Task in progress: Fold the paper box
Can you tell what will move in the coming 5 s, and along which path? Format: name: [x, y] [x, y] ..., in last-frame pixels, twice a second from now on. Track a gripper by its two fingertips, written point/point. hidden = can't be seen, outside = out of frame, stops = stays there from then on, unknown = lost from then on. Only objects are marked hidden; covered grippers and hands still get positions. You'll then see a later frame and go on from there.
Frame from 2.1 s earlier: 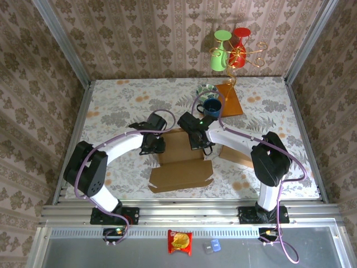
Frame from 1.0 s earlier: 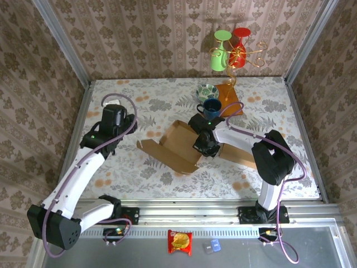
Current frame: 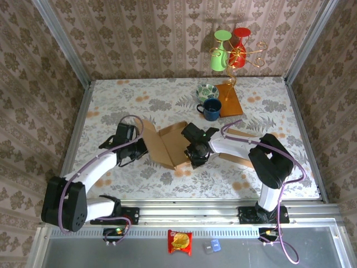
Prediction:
brown cardboard box with hinged lid: [168, 144] [173, 143] [176, 142] [174, 141] [170, 139] [170, 137] stops
robot's left gripper: [147, 151]/[153, 147] [149, 144]/[155, 140] [151, 140]/[157, 136] [155, 134]/[161, 130] [162, 126]/[167, 123] [165, 123]/[171, 120] [166, 122]/[171, 119] [167, 120]/[172, 118] [168, 117]/[173, 115] [171, 116]/[177, 115] [172, 118]/[177, 116]
robot's right gripper: [189, 158]/[193, 165] [193, 129]/[202, 136] [194, 138]/[204, 141] [188, 150]/[197, 154] [174, 157]/[183, 163] [186, 141]/[196, 145] [194, 133]/[204, 133] [193, 138]/[199, 138] [194, 153]/[200, 154] [202, 128]/[211, 126] [193, 118]/[198, 113]

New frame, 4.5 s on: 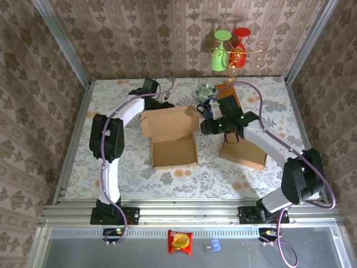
brown cardboard box with hinged lid: [172, 136] [172, 136] [172, 136] [172, 138] [173, 139] [175, 140] [176, 141] [176, 141] [176, 140] [175, 135] [171, 121]
robot's left gripper: [171, 117]/[177, 115] [172, 118]/[177, 116] [172, 116]/[177, 115] [156, 113]/[164, 111] [135, 120]/[142, 120] [128, 120]/[136, 121] [137, 121]/[147, 124] [143, 130]/[150, 133] [150, 130]/[151, 130] [151, 123]/[152, 123] [149, 105]/[150, 105]
robot's right gripper: [202, 128]/[211, 126] [193, 118]/[198, 113] [193, 119]/[195, 118] [194, 120]/[194, 120] [195, 122]/[195, 121] [196, 123]/[196, 123] [198, 122]/[198, 122] [198, 122]/[198, 122] [197, 122]/[198, 122] [196, 119]/[197, 119] [191, 104]/[192, 104]

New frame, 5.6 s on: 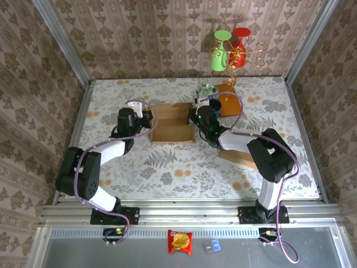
brown cardboard box with hinged lid: [172, 122] [171, 131] [172, 135] [173, 138] [173, 139] [172, 138] [172, 137] [178, 133] [178, 136] stops
robot's left gripper: [151, 110]/[151, 110] [150, 119]/[150, 119] [151, 120]/[152, 120] [153, 121]/[154, 121] [155, 121]/[155, 121] [155, 120]/[156, 120] [154, 120]/[154, 120] [156, 120]/[156, 120] stops
robot's right gripper: [190, 108]/[191, 108] [185, 117]/[189, 117] [175, 130]/[191, 130] [187, 133]/[200, 137] [202, 122]/[208, 130] [195, 130]/[200, 138] [194, 125]/[199, 135] [198, 117]/[201, 127] [205, 131]/[208, 141] [207, 117]/[210, 129] [196, 120]/[200, 131]

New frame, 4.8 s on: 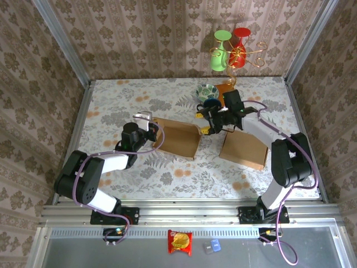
brown cardboard box with hinged lid: [177, 138] [177, 138] [176, 139] [174, 140] [172, 141] [172, 141] [172, 141] [172, 144] [172, 145] stops
robot's left gripper: [157, 121]/[157, 121] [157, 121]/[158, 121] [157, 120]/[157, 121] [151, 131]/[157, 131] [144, 152]/[151, 150] [124, 126]/[134, 121] [147, 118]/[157, 116] [149, 135]/[157, 134] [149, 139]/[157, 139] [151, 144]/[158, 143] [152, 146]/[156, 145]
robot's right gripper: [196, 117]/[200, 128] [196, 121]/[199, 132] [193, 126]/[195, 133] [192, 137]/[195, 142] [192, 137]/[196, 141] [193, 138]/[197, 142] [194, 139]/[198, 143] [193, 140]/[199, 145] [192, 145]/[199, 150] [191, 147]/[195, 149] [192, 147]/[193, 147]

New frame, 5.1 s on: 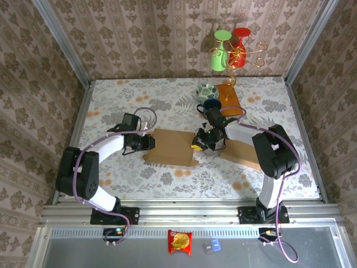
brown cardboard box with hinged lid: [172, 147] [172, 147] [172, 147] [172, 144] [172, 140] [175, 142] [179, 149] [181, 150] [183, 150] stops
robot's left gripper: [152, 146]/[155, 145] [155, 147]/[156, 147] [153, 147]/[154, 147] [152, 146]/[152, 146] [147, 134]/[151, 134] [156, 122]/[163, 133] [163, 144]/[164, 162] [166, 148]/[165, 165] [167, 146]/[168, 159] stops
robot's right gripper: [192, 147]/[193, 148] [192, 145]/[200, 151] [188, 141]/[197, 148] [181, 141]/[186, 146] [180, 134]/[183, 139] [188, 137]/[190, 144] [190, 144]/[192, 151] [189, 147]/[191, 155] [192, 142]/[196, 156] [203, 128]/[206, 144] [212, 141]/[217, 151]

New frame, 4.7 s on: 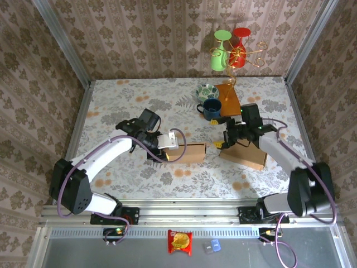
robot's right gripper: [210, 125]/[213, 141] [205, 148]/[211, 157] [197, 144]/[202, 152] [197, 146]/[201, 151] [197, 146]/[201, 152] [218, 134]/[223, 135] [209, 136]/[216, 132] [204, 140]/[208, 137] [204, 139]/[206, 138] stops

